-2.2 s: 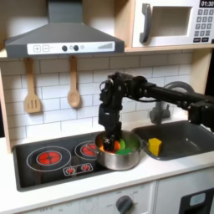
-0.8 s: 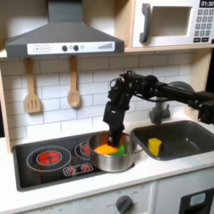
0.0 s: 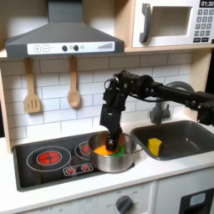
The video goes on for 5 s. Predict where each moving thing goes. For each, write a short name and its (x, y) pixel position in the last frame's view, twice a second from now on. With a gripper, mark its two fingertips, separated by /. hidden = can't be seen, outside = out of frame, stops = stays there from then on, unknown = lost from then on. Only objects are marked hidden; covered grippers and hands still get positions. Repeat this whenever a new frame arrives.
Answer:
steel pot: (112, 152) (112, 152) (112, 152) (112, 152) (112, 152) (112, 152) (111, 152) (109, 151) (106, 150) (104, 150) (104, 150)
toy carrot: (108, 150) (108, 150) (107, 150) (107, 150) (108, 151) (108, 151) (107, 150) (105, 149) (103, 149) (102, 148) (101, 149)
green toy piece: (116, 155) (116, 155) (116, 155) (116, 155) (117, 156) (117, 156) (116, 156) (113, 155) (111, 155) (109, 155) (108, 155)
gripper: (107, 148)/(108, 145) (104, 153)/(104, 143) (104, 153)/(104, 144) (104, 153)/(103, 144) (102, 155)/(102, 146) (102, 154)/(102, 147) (100, 150)/(101, 143) (100, 146)/(101, 141) (99, 136)/(99, 136) (100, 139)/(101, 137) (97, 150)/(102, 143)

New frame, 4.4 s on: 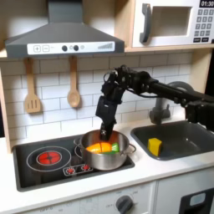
gripper: (100, 137)/(101, 136) (98, 148)/(102, 141) (97, 151)/(102, 144) (97, 150)/(100, 145) (97, 149)/(100, 144) (98, 142)/(99, 140) (99, 136)/(99, 136) (107, 124)/(109, 122) (110, 131)/(121, 124) (115, 138)/(120, 135) (120, 140)/(120, 140)

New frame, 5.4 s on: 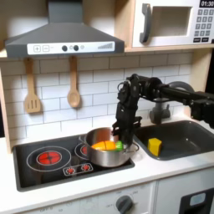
steel pot: (109, 147) (109, 146) (109, 145) (110, 144) (111, 141) (114, 139) (124, 135) (140, 126) (158, 121) (171, 124) (179, 128)
toy carrot: (107, 146) (107, 145) (107, 144) (107, 142) (108, 140) (111, 138) (123, 133) (140, 124) (157, 119) (168, 122) (175, 126)
green toy piece: (112, 152) (112, 151) (112, 150) (111, 149) (111, 146) (112, 144) (121, 139) (136, 130) (154, 124) hidden hidden
gripper: (121, 140)/(121, 139) (120, 139)/(121, 139) (119, 137)/(122, 135) (122, 134)/(123, 133) (126, 132)/(127, 132) (129, 133)/(130, 133) (142, 127)/(143, 127) (156, 118)/(156, 118) (178, 113)/(178, 113) (192, 114)/(192, 114) (191, 112)/(192, 112)

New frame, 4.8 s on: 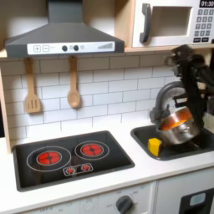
steel pot: (179, 126) (179, 129) (179, 131) (178, 135) (174, 136) (170, 137) (175, 138) (178, 142) (174, 145) stops
toy carrot: (174, 123) (175, 129) (176, 130) (176, 132) (172, 134) (169, 135) hidden hidden (178, 151) stops
green toy piece: hidden hidden hidden (175, 141) (171, 143) (167, 145) hidden hidden (170, 146) stops
yellow block: (154, 146) (154, 146) (154, 146) (154, 146) hidden hidden (152, 146) (150, 145) stops
gripper: (195, 114)/(195, 114) (189, 110)/(189, 110) (184, 110)/(185, 110) (181, 111)/(181, 111) (177, 112)/(178, 111) (174, 112)/(177, 107) (166, 116)/(178, 103) (158, 112)/(173, 103) (139, 113)/(156, 111) (105, 115)/(122, 114) (82, 120)/(98, 118)

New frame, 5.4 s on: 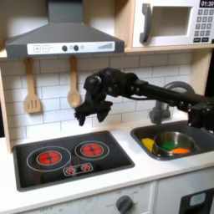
wooden spoon: (74, 84) (74, 84) (74, 84) (74, 84) (74, 84) (70, 84) (68, 83) (70, 83) (73, 84) (70, 84) (72, 83)
gripper: (78, 120)/(94, 116) (71, 101)/(87, 97) (64, 96)/(80, 93) (63, 90)/(78, 87) (63, 89)/(78, 85) (64, 88)/(70, 86) (66, 91)/(66, 91) (63, 88)/(68, 87) (60, 86)/(76, 83) (60, 84)/(76, 81) (59, 84)/(75, 81)

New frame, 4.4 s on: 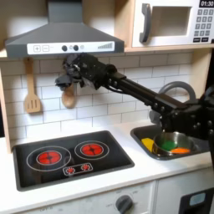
wooden spoon: (70, 84) (72, 83) (72, 84) (73, 83) (75, 83) (75, 82) (79, 83) (88, 87) (99, 101) (100, 120) (101, 136)
gripper: (60, 83)/(76, 80) (59, 84)/(75, 81) (61, 85)/(71, 83) (68, 85)/(72, 85) (70, 83)/(74, 82) (70, 81)/(74, 80) (75, 86)/(79, 85) (84, 93)/(89, 92) (96, 105)/(101, 105) (98, 122)/(102, 123) (94, 134)/(98, 136)

